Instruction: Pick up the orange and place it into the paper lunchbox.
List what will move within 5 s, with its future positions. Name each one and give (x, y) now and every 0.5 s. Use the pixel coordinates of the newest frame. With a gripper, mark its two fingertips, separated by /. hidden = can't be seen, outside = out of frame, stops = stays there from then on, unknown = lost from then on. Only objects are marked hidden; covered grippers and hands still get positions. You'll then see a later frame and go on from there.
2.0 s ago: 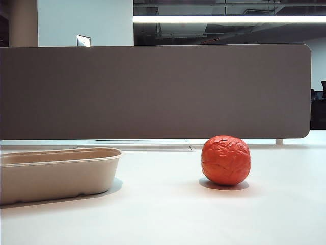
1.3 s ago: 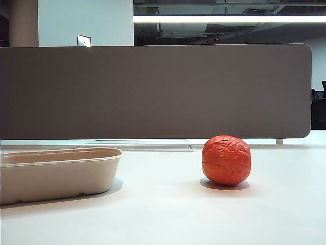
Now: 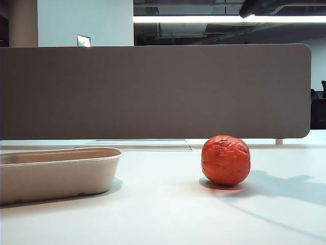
wrinkled orange: (226, 160) (226, 160) (226, 160) (223, 153) (212, 127) (201, 100) (128, 80) (81, 103) (66, 130) (58, 145) (50, 160)
robot's right gripper: (240, 15)/(240, 15) (233, 30)/(262, 47) (209, 68)/(239, 80) (199, 148)/(228, 151) (204, 164)/(229, 164) (184, 106)/(206, 111) (109, 65)/(137, 74) (46, 102)/(81, 106) (29, 155)/(71, 152) (26, 126)/(72, 128) (91, 77)/(92, 78)

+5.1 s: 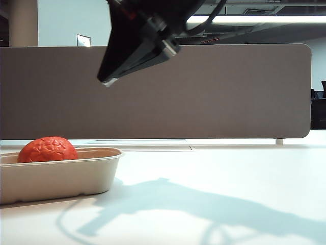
robot's left gripper: outside outside outside outside (7, 32)/(7, 32) (3, 38)/(3, 38) outside outside outside outside outside
robot's right gripper: (101, 79)/(101, 79) (131, 49)/(131, 49) (220, 19)/(220, 20) (287, 29)/(290, 30) (293, 31)/(295, 31) (293, 31)/(295, 31) (293, 31)/(295, 31) (293, 32)/(295, 32) (293, 31)/(295, 31) (293, 31)/(295, 31) (302, 31)/(304, 31)

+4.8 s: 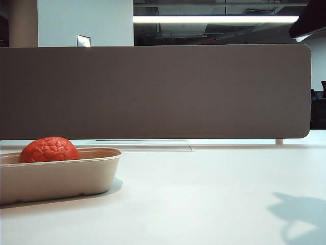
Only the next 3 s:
robot's right gripper: (293, 32)/(295, 31) outside outside outside stops

